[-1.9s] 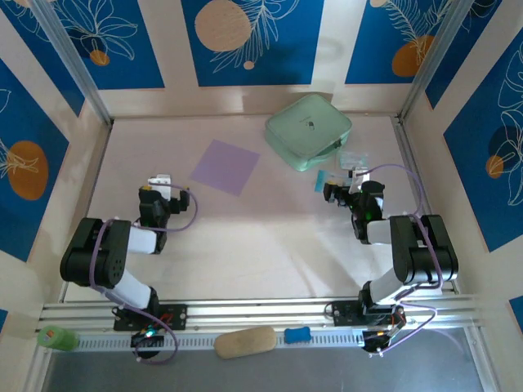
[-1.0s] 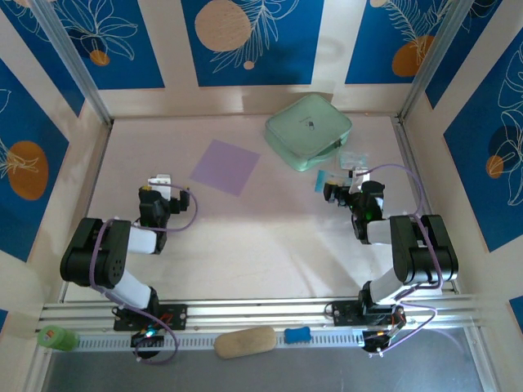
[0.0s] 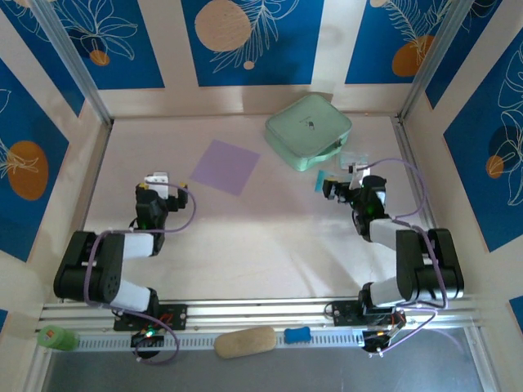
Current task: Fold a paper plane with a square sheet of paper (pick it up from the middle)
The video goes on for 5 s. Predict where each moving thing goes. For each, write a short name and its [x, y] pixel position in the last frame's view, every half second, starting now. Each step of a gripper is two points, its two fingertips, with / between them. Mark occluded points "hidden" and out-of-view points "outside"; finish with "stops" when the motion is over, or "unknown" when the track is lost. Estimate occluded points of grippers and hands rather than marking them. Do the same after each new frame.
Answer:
purple square paper sheet: [225, 167] [225, 167] [225, 167] [227, 173] [234, 187] [240, 202] [242, 206] [248, 212] [249, 220] [247, 226] [247, 226]
robot's left gripper: [150, 184]/[179, 185] [136, 176]/[165, 166] [192, 167]/[215, 160] [220, 168]/[241, 161] [223, 177]/[245, 171] [237, 208]/[259, 200] [235, 201]/[259, 199] [237, 208]/[260, 202] [237, 224]/[262, 220] [238, 212]/[265, 215] [235, 217]/[261, 223]
robot's right gripper: [330, 180]/[357, 179] [340, 156]/[359, 170] [307, 184]/[324, 198] [303, 189]/[320, 206] [303, 190]/[320, 207] [304, 191]/[321, 209] [300, 191]/[318, 208] [298, 194]/[315, 210] [304, 190]/[322, 207] [304, 196]/[321, 212] [301, 198]/[319, 215]

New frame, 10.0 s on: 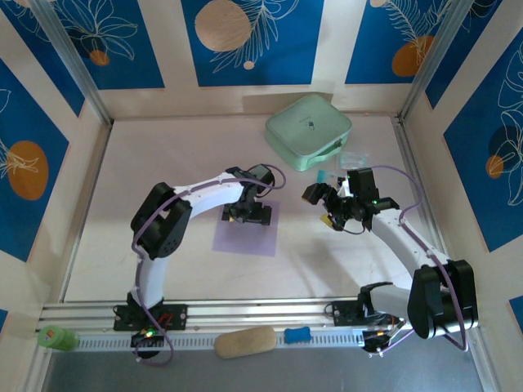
purple square paper sheet: [246, 227] [246, 227] [246, 227] [248, 227] [250, 227] [265, 226] [281, 225] [277, 227] [268, 227] [262, 229] [261, 228]
robot's left gripper: [234, 220]/[262, 224] [233, 224]/[261, 228] [234, 224]/[261, 228] [236, 224]/[259, 228] [242, 224]/[256, 226] [264, 215]/[274, 216] [277, 220]/[284, 216] [270, 226]/[277, 222] [255, 228]/[268, 224] [247, 227]/[260, 225] [244, 229]/[256, 226]
robot's right gripper: [305, 199]/[322, 217] [304, 199]/[322, 217] [304, 199]/[321, 217] [304, 199]/[322, 217] [309, 194]/[326, 213] [308, 194]/[326, 213] [308, 194]/[323, 210] [305, 194]/[318, 207] [302, 195]/[315, 208] [294, 200]/[308, 213] [292, 201]/[306, 214]

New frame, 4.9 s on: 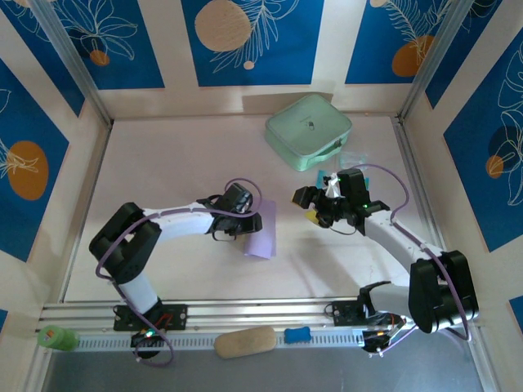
robot's right gripper: [292, 201]/[306, 214] [291, 201]/[305, 214] [290, 202]/[305, 216] [290, 201]/[305, 215] [290, 201]/[305, 216] [290, 201]/[305, 216] [290, 202]/[304, 216] [289, 202]/[303, 216] [285, 210]/[295, 218] [274, 223]/[274, 223] [270, 224]/[270, 224]

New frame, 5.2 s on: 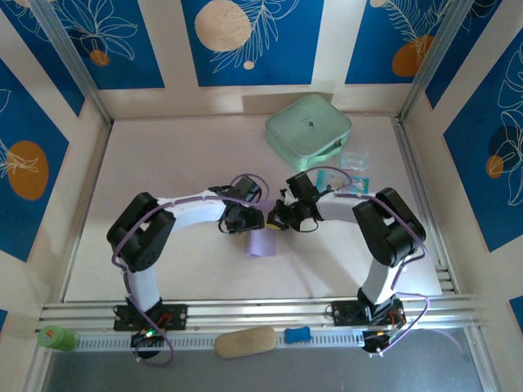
robot's left gripper: [242, 230]/[258, 227] [243, 229]/[258, 226] [252, 218]/[259, 216] [265, 212]/[265, 212] [265, 220]/[265, 220] [260, 228]/[260, 228] [258, 227]/[258, 227] [256, 218]/[256, 218] [257, 210]/[257, 210] [255, 211]/[255, 211] [255, 206]/[255, 206]

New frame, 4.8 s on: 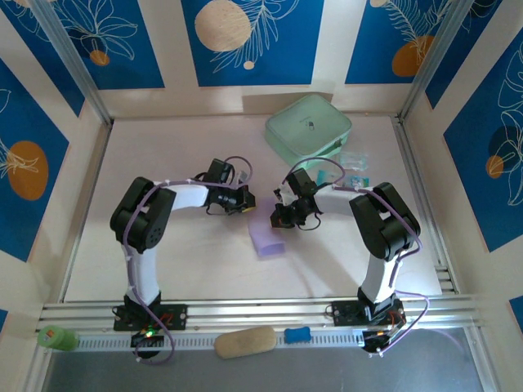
robot's left gripper: [256, 207]/[256, 207] [254, 206]/[254, 206] [246, 197]/[246, 197] [245, 191]/[245, 191] [257, 225]/[257, 225] [253, 228]/[253, 228] [261, 225]/[261, 225] [257, 237]/[257, 237] [264, 232]/[264, 232] [261, 241]/[261, 241] [263, 238]/[264, 237]

